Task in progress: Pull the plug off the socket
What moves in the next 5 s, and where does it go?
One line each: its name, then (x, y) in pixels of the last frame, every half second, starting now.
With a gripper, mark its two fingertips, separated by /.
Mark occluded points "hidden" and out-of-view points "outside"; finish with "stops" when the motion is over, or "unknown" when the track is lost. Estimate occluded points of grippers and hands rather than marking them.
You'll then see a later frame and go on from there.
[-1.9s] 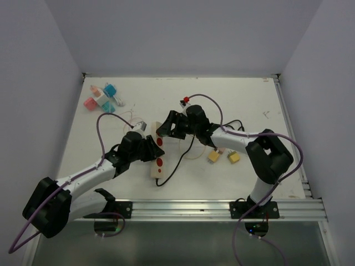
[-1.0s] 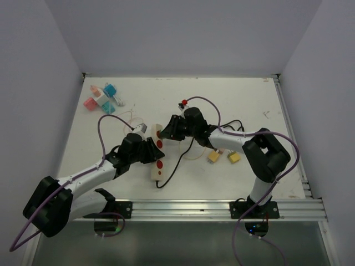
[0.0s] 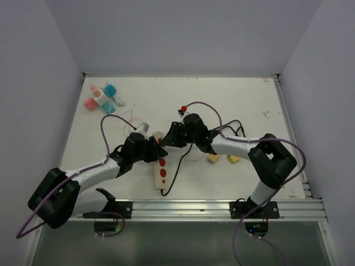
beige power strip with red sockets: (160, 160) (165, 159) (164, 156) (150, 152) (150, 146) (157, 131) (160, 135) (161, 137) (159, 135) (170, 122) (226, 82)
green plug: (164, 142) (170, 140) (174, 136) (183, 135) (198, 153) (206, 166) (206, 168) stops
yellow charger with yellow cable: (214, 157) (214, 157) (213, 156) (213, 156) (213, 156) hidden (213, 156) (213, 156) (213, 156) (213, 156) (206, 132)
robot's left gripper: (162, 154)/(166, 153) (169, 152)/(173, 151) (169, 148)/(173, 146) (148, 147)/(153, 145) (149, 142)/(154, 140) (156, 125)/(161, 124) (160, 127)/(165, 126) (161, 132)/(166, 130) (161, 129)/(166, 127) (138, 120)/(154, 113) (115, 132)/(133, 126)
robot's right gripper: (161, 143)/(165, 143) (170, 141)/(174, 141) (171, 135)/(175, 136) (179, 134)/(183, 135) (194, 156)/(198, 157) (200, 164)/(207, 166) (197, 147)/(211, 148) (164, 151)/(177, 147) (158, 151)/(164, 150) (166, 142)/(174, 140) (215, 91)/(224, 93)

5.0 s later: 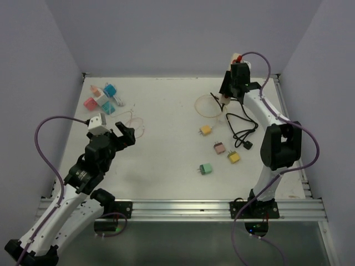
beige power strip with red sockets: (231, 79) (236, 102) stops
teal power strip: (105, 102) (105, 102) (105, 102) hidden hidden hidden hidden hidden hidden hidden (144, 128)
blue adapter plug: (110, 90) (110, 90) (110, 90) (110, 90) hidden hidden hidden hidden (131, 101) (155, 121) (155, 122)
pink adapter plug: (90, 104) (90, 104) (90, 104) (90, 104) (90, 104) (89, 103) (86, 101) (89, 100) (106, 105) (130, 119) hidden
white cube socket adapter: (101, 98) (101, 98) (101, 98) (101, 98) hidden hidden hidden hidden (119, 102) (142, 119) hidden
salmon charger with pink cable: (95, 90) (95, 90) (95, 90) (95, 90) hidden hidden hidden hidden hidden (145, 113) hidden
robot's left gripper: (114, 134)/(133, 129) (112, 137)/(131, 132) (117, 136)/(136, 131) (118, 121)/(136, 114) (102, 110)/(117, 101) (102, 114)/(115, 105) (98, 113)/(110, 104) (102, 111)/(109, 106) (120, 121)/(128, 118) (140, 148)/(156, 146) (139, 134)/(158, 132)
robot's right gripper: (222, 91)/(231, 93) (232, 110)/(240, 112) (227, 103)/(245, 107) (228, 114)/(245, 119) (220, 134)/(235, 135) (218, 139)/(234, 141) (218, 140)/(234, 142) (218, 141)/(233, 142) (218, 140)/(234, 141) (217, 142)/(232, 143) (201, 145)/(215, 143)

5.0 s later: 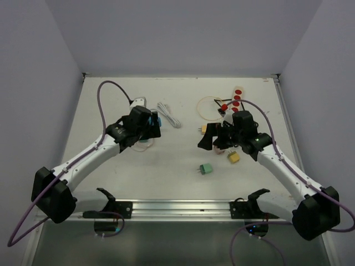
yellow charger with yellow cable: (206, 130) hidden hidden (206, 130) hidden hidden hidden hidden hidden hidden (214, 130)
teal power strip: (144, 128) (144, 128) hidden hidden (148, 137) (153, 144) (153, 145) (155, 146) (156, 146) (151, 142) (151, 142)
blue adapter plug: (155, 122) (155, 122) (155, 122) (155, 122) (160, 131) (166, 139) (165, 142) (168, 142) (175, 143) (196, 147) (205, 149)
pink adapter plug: hidden hidden (130, 120) (130, 120) (135, 127) hidden hidden hidden hidden hidden hidden
white cube socket adapter: hidden (142, 120) (142, 120) (142, 120) hidden (154, 135) (154, 136) (156, 136) (157, 137) (150, 134) (151, 135)
salmon charger with pink cable: hidden (141, 113) (141, 113) (141, 113) hidden (154, 129) (155, 129) (157, 129) (160, 130) hidden (151, 129)
robot's left gripper: (138, 133)/(158, 131) (126, 136)/(145, 134) (132, 135)/(148, 133) (137, 133)/(148, 131) (143, 140)/(152, 140) (149, 148)/(158, 149) (149, 149)/(158, 150) (150, 149)/(159, 150) (149, 148)/(158, 148) (143, 146)/(152, 146) (145, 148)/(154, 149)
robot's right gripper: (199, 145)/(213, 143) (185, 144)/(199, 140) (187, 148)/(201, 144) (188, 150)/(201, 145) (184, 150)/(196, 143) (169, 146)/(179, 137) (165, 148)/(171, 141) (169, 146)/(170, 144) (177, 148)/(179, 146) (196, 152)/(198, 151) (203, 153)/(206, 153)

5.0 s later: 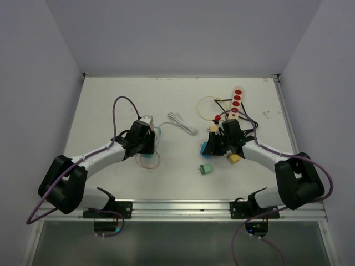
teal power strip: (151, 142) (155, 142) (155, 142) (155, 142) (155, 142) (155, 142) (155, 142) (156, 142) (162, 142) stops
pink adapter plug: hidden hidden hidden hidden hidden (141, 134) (141, 134) (143, 135) (151, 137) stops
white cube socket adapter: (151, 135) (154, 136) (154, 137) (154, 137) (154, 137) (154, 137) (154, 137) (155, 137) (163, 136) stops
salmon charger with pink cable: (151, 129) (154, 130) (154, 131) (153, 131) (153, 131) (153, 131) (153, 131) (154, 131) (163, 130) stops
robot's left gripper: (145, 148)/(154, 149) (147, 148)/(160, 150) (145, 151)/(163, 151) (139, 148)/(157, 150) (127, 152)/(146, 153) (125, 141)/(144, 140) (130, 141)/(142, 136) (136, 154)/(143, 150) (153, 157)/(160, 153) (160, 163)/(168, 160) (136, 160)/(147, 154)
robot's right gripper: (203, 153)/(206, 153) (201, 150)/(215, 150) (188, 148)/(201, 147) (177, 151)/(190, 152) (177, 151)/(190, 151) (174, 153)/(187, 153) (162, 151)/(170, 152) (158, 151)/(166, 152) (163, 154)/(173, 154) (170, 155)/(182, 153) (163, 154)/(177, 150)

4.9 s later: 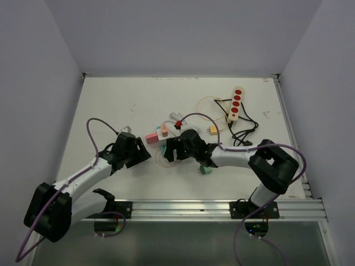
teal power strip: (164, 142) (164, 142) hidden (170, 144) (175, 148) (175, 148) (175, 149) (174, 149) (180, 145) (187, 141) (185, 144)
pink adapter plug: (152, 139) (152, 139) (152, 139) (158, 141) (165, 142) (165, 145) (164, 146) (162, 147) (159, 149) (156, 151) (153, 150)
white cube socket adapter: (164, 136) (164, 136) (164, 136) (170, 136) (175, 136) (174, 137) (173, 137) (172, 138) (179, 135) (188, 133) (187, 136)
salmon charger with pink cable: (164, 130) (164, 130) (162, 130) hidden (174, 129) (173, 131) (173, 131) (172, 131) (180, 129) (191, 127) (189, 130)
robot's left gripper: (139, 161)/(150, 156) (130, 155)/(143, 149) (130, 155)/(143, 149) (135, 148)/(149, 146) (154, 140)/(167, 145) (161, 143)/(167, 146) (163, 145)/(166, 146) (162, 145)/(164, 146) (158, 147)/(160, 148) (156, 150)/(158, 150) (143, 145)/(158, 143)
robot's right gripper: (165, 155)/(178, 151) (160, 155)/(175, 150) (161, 153)/(171, 150) (170, 155)/(180, 150) (177, 157)/(185, 152) (177, 159)/(185, 153) (178, 157)/(186, 152) (178, 156)/(186, 151) (188, 148)/(197, 145) (190, 152)/(199, 148) (189, 155)/(197, 151)

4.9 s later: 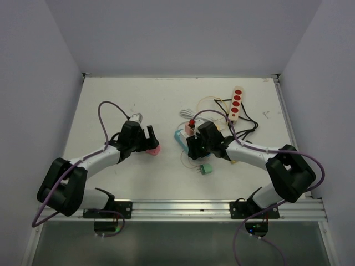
teal power strip: (186, 144) (180, 150) (179, 153) (178, 154) (178, 155) (177, 156) (177, 156) (172, 158) (170, 159) (169, 160) (163, 160)
white cube socket adapter: (187, 136) (181, 141) (179, 144) (179, 145) (179, 146) (179, 146) (179, 147) (174, 151) (172, 154) (171, 154) (166, 154)
salmon charger with pink cable: (190, 129) (184, 134) (183, 136) (184, 137) (185, 137) (186, 138) (187, 139) (184, 144) (183, 149) (183, 150) (190, 144)
robot's left gripper: (143, 145)/(158, 143) (143, 137)/(159, 137) (155, 136)/(170, 139) (154, 144)/(169, 140) (157, 152)/(171, 143) (162, 151)/(172, 144) (167, 147)/(169, 144) (162, 148)/(166, 145) (161, 149)/(165, 147) (160, 149)/(164, 147) (156, 149)/(160, 147)
robot's right gripper: (189, 155)/(197, 151) (185, 160)/(192, 155) (184, 163)/(191, 158) (181, 164)/(189, 160) (179, 165)/(186, 162) (178, 165)/(185, 163) (177, 167)/(188, 163) (178, 158)/(190, 154) (177, 149)/(186, 147) (179, 149)/(183, 149) (183, 146)/(187, 146)

